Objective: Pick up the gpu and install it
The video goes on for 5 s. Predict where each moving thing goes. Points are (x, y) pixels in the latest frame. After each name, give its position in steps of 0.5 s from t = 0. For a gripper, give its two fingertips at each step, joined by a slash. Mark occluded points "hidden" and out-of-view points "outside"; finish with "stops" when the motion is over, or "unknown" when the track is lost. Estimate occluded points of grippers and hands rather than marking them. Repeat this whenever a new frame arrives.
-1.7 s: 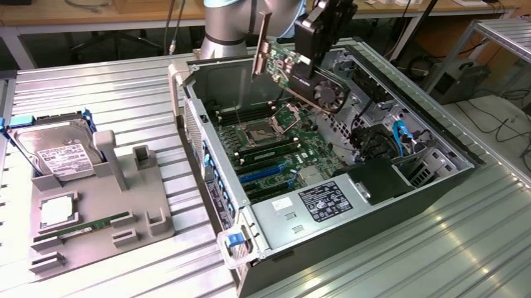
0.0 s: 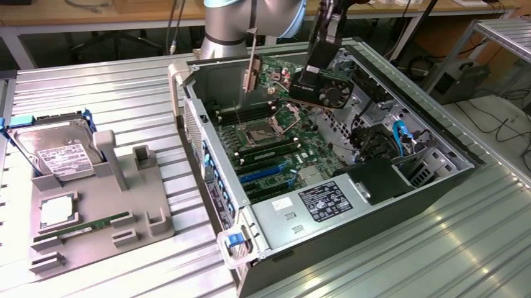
graphics card: (299, 83) (299, 84) (298, 86) (298, 89) (297, 91) (297, 94) (296, 96) (295, 99) (290, 108) (281, 122) (279, 130)
gripper: (308, 77)/(307, 83) (307, 79)/(308, 85) (307, 80)/(308, 87) (306, 82)/(309, 88) (306, 83)/(309, 90) (305, 86)/(310, 92) (305, 87)/(310, 93) (303, 89)/(308, 96) (299, 96)/(304, 102) (291, 106)/(296, 112) (286, 120)/(290, 126)

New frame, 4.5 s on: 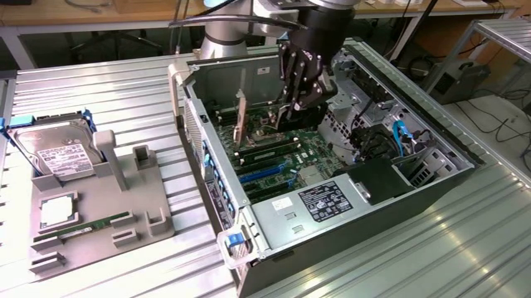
graphics card: (281, 122) (279, 130) (277, 137) (276, 140) (275, 143) (275, 144) (274, 145) (271, 147) stops
gripper: (291, 106)/(296, 112) (286, 120)/(290, 126) (283, 128)/(287, 134) (281, 133)/(285, 140) (279, 135)/(283, 142) (279, 135)/(283, 142) (279, 136)/(283, 142) (276, 139)/(280, 146) (273, 142)/(277, 149) stops

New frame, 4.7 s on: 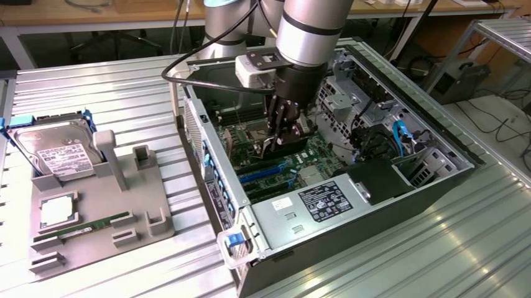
graphics card: (268, 150) (268, 151) (268, 152) (269, 153) (269, 153) (268, 154) (267, 156) (267, 158) stops

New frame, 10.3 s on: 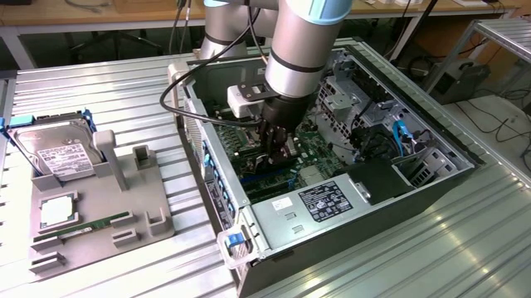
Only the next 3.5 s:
gripper: (264, 157)/(269, 167) (264, 157)/(269, 167) (265, 153)/(270, 163) (266, 148)/(271, 158) (267, 151)/(268, 152) (265, 151)/(265, 151) stops

